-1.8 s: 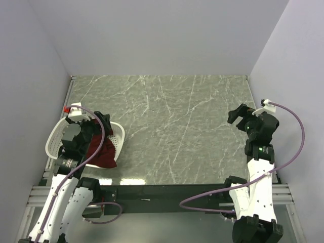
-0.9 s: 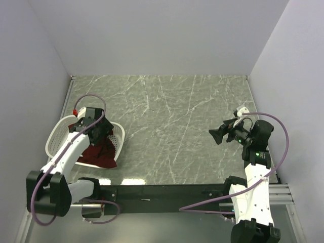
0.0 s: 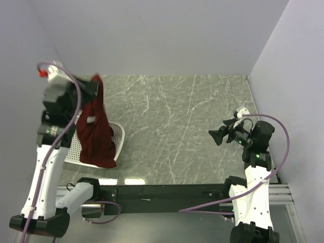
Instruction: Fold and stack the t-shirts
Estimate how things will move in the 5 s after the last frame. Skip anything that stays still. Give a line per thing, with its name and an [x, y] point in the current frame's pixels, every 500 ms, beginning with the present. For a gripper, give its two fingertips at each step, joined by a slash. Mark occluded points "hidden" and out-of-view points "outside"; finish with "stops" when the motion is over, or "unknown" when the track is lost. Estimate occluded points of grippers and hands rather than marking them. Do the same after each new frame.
dark red t-shirt: [95, 129] [132, 71] [166, 81] [157, 117] [156, 123] stops
white perforated basket: [85, 141] [85, 141] [85, 141] [85, 141] [85, 141] [85, 141] [83, 139] [81, 137] [82, 112] [84, 93] [77, 87]
robot's left gripper: [98, 81]/[98, 81] outside [148, 6]/[148, 6] [157, 71]/[163, 68] [119, 103]/[134, 96] [97, 130]/[105, 115] [100, 132]/[107, 119] [104, 125]/[105, 124] [106, 118]/[107, 118] [104, 103]/[104, 103] [97, 95]/[98, 96]

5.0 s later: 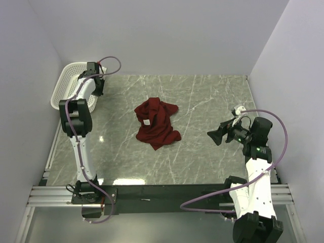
dark red t-shirt: [156, 124] [156, 124] [156, 124] [156, 124] [156, 124] [156, 124] [156, 124] [156, 123] [163, 122] [179, 123] [184, 124]
robot's left gripper: [97, 95]/[98, 95] [90, 94]/[102, 96] [81, 87]/[100, 85] [104, 118]/[119, 119] [99, 118]/[115, 118] [99, 118]/[115, 119] [99, 119]/[115, 119] [100, 119]/[115, 119] [102, 119]/[117, 120] [115, 122]/[127, 124] [149, 139]/[161, 143]
robot's right gripper: [208, 132]/[220, 124] [208, 132]/[220, 124] [200, 139]/[209, 129] [172, 130]/[178, 122] [146, 125]/[153, 123] [150, 125]/[157, 123] [147, 121]/[153, 119] [153, 119]/[153, 119] [190, 100]/[190, 100] [225, 118]/[225, 118] [223, 119]/[223, 119]

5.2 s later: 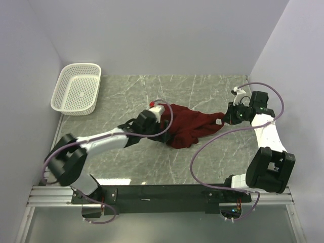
dark red t-shirt: [184, 124] [184, 124] [186, 116] [183, 112] [179, 108] [173, 116] [166, 117] [172, 139] [174, 152] [173, 155] [175, 157]
robot's left gripper: [157, 133]/[169, 137] [170, 129]/[171, 130] [162, 99]/[162, 99] [154, 85]/[154, 85] [137, 76]/[137, 76] [119, 75]/[119, 75] [107, 69]/[107, 69] [152, 97]/[152, 97] [158, 127]/[158, 127] [157, 149]/[157, 149] [152, 163]/[152, 163]
robot's right gripper: [222, 119]/[222, 119] [222, 120]/[222, 120] [229, 108]/[229, 108] [240, 82]/[240, 82] [243, 77]/[243, 77] [241, 82]/[241, 82] [238, 90]/[238, 90] [227, 116]/[227, 116] [222, 134]/[222, 134] [214, 166]/[214, 164] [201, 155]/[203, 147]

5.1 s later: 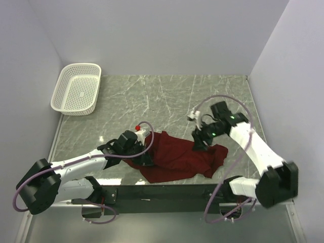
dark red t-shirt: [176, 158] [176, 158] [176, 158] [176, 158] [174, 154] [173, 144] [171, 135] stops
robot's left gripper: [152, 163]/[152, 163] [153, 162]/[153, 162] [154, 162]/[154, 162] [154, 161]/[154, 161] [155, 151]/[155, 151] [167, 108]/[167, 108] [168, 95]/[168, 95] [159, 90]/[167, 88] [153, 116]/[162, 118] [148, 148]/[154, 149] [151, 148]/[152, 148]
robot's right gripper: [192, 150]/[195, 143] [169, 139]/[173, 134] [164, 138]/[168, 134] [165, 138]/[166, 137] [176, 121]/[176, 121] [194, 82]/[194, 82] [197, 69]/[197, 69] [195, 73]/[205, 67] [190, 129]/[195, 123] [198, 136]/[203, 131] [199, 135]/[204, 130]

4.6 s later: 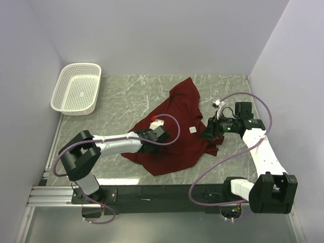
dark red t-shirt: [171, 134] [171, 134] [168, 132] [162, 126] [160, 125] [160, 125] [160, 125] [160, 125] [162, 125] [165, 125] [170, 125]
robot's left gripper: [150, 148]/[156, 150] [151, 147]/[151, 147] [134, 116]/[134, 116] [115, 87]/[115, 87] [108, 83]/[118, 80] [101, 109]/[115, 108] [103, 123]/[116, 122] [102, 123]/[116, 122] [102, 123]/[116, 122] [102, 123]/[116, 122] [107, 124]/[120, 123]
robot's right gripper: [199, 135]/[204, 130] [199, 135]/[204, 130] [200, 135]/[204, 130] [200, 136]/[205, 131] [204, 134]/[210, 129] [213, 142]/[218, 135] [207, 139]/[213, 134] [203, 139]/[208, 134] [208, 135]/[208, 135] [235, 125]/[236, 125] [218, 129]/[225, 123]

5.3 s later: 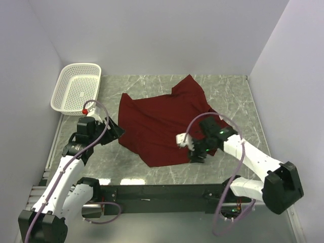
dark red t-shirt: [170, 125] [170, 125] [171, 123] [176, 119] [182, 118] [182, 118] [182, 118] [182, 118] [179, 121] [171, 128] [163, 134]
robot's left gripper: [114, 135]/[124, 131] [91, 131]/[105, 124] [88, 132]/[102, 125] [88, 132]/[102, 125] [92, 132]/[106, 125] [93, 131]/[107, 125] [93, 131]/[107, 125] [93, 131]/[107, 125] [90, 131]/[104, 126] [85, 132]/[98, 126] [95, 131]/[109, 125]
robot's right gripper: [189, 162]/[188, 152] [154, 168]/[151, 158] [151, 164]/[151, 163] [178, 115]/[182, 112] [171, 124]/[175, 118] [158, 122]/[163, 116] [160, 117]/[162, 114] [160, 116]/[160, 116] [143, 133]/[143, 133] [129, 165]/[128, 156] [186, 140]/[189, 133]

